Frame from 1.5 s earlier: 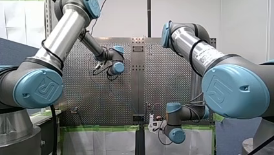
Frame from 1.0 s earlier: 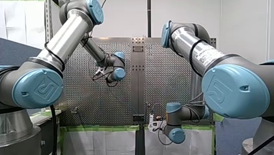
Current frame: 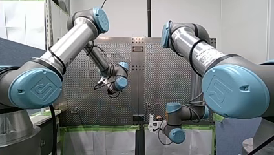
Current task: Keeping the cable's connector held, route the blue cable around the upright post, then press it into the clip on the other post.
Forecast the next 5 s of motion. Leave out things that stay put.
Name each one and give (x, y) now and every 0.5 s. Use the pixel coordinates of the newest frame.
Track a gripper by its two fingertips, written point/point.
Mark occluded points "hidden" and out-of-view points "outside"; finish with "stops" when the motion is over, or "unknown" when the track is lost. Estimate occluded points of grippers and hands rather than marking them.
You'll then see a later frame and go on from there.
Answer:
thin blue cable: (108, 98) (108, 98) (109, 98) (110, 99) (110, 99) (111, 99) (111, 99) (112, 99) (113, 99) stops
left gripper: (111, 91)/(113, 92) (115, 96)/(117, 97) (118, 101)/(120, 102) (124, 103)/(126, 105) (129, 107)/(131, 108) (132, 107)/(134, 109) (134, 108)/(136, 110) (135, 108)/(137, 109) (137, 107)/(139, 109) (138, 107)/(140, 109) (139, 106)/(141, 108)
right gripper: (156, 117)/(156, 120) (156, 117)/(156, 120) (156, 117)/(156, 120) (156, 117)/(156, 119) (156, 116)/(156, 119) (157, 116)/(157, 119) (157, 116)/(157, 118) (158, 114)/(158, 117) (159, 113)/(159, 115) (162, 110)/(162, 113) (164, 107)/(164, 110)

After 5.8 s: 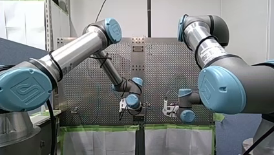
right gripper: (167, 106)/(167, 108) (167, 105)/(167, 108) (168, 105)/(168, 107) (169, 105)/(169, 107) (170, 104)/(170, 107) (171, 104)/(171, 107) stops

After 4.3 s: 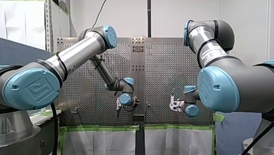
left gripper: (138, 103)/(140, 104) (140, 103)/(142, 105) (143, 104)/(144, 106) (147, 104)/(148, 106) (148, 104)/(149, 106) (148, 102)/(149, 104) (146, 98)/(147, 100) (142, 93)/(143, 96) (136, 88)/(137, 91) (129, 83)/(130, 87) (123, 79)/(124, 83)

